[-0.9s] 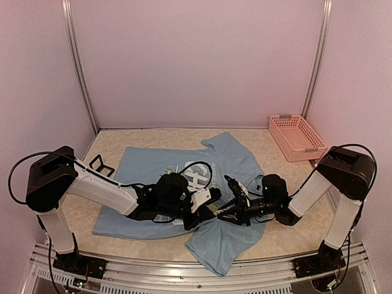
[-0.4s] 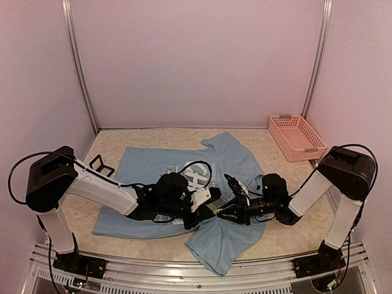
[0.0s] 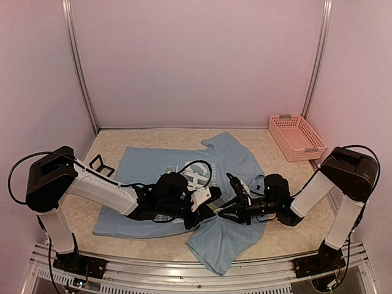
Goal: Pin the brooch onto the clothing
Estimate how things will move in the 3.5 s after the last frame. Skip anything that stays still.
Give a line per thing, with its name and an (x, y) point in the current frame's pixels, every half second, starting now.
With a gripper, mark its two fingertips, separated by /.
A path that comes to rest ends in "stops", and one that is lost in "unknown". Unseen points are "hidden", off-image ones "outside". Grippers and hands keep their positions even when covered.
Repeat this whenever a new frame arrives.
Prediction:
blue printed T-shirt: (189, 195) (189, 195) (189, 196) (189, 197) (189, 184) (187, 180) (190, 186) (189, 187)
round pink patterned brooch: (217, 211) (216, 212) hidden (216, 230) (219, 209) (218, 203) (209, 218) (207, 217)
round orange and black brooch: hidden hidden (230, 219) (230, 219) (229, 198) hidden (224, 209) (222, 208)
robot's left gripper: (215, 216)/(215, 216) (213, 216)/(213, 217) (210, 225)/(211, 233) (186, 189)/(193, 196) (160, 173)/(168, 175) (157, 169)/(165, 170) (157, 169)/(166, 170) (166, 156)/(178, 160)
robot's right gripper: (219, 213)/(220, 208) (222, 210)/(223, 203) (225, 205)/(228, 197) (235, 194)/(239, 193) (242, 169)/(245, 168) (225, 211)/(226, 211) (238, 255)/(238, 255) (244, 182)/(250, 180)

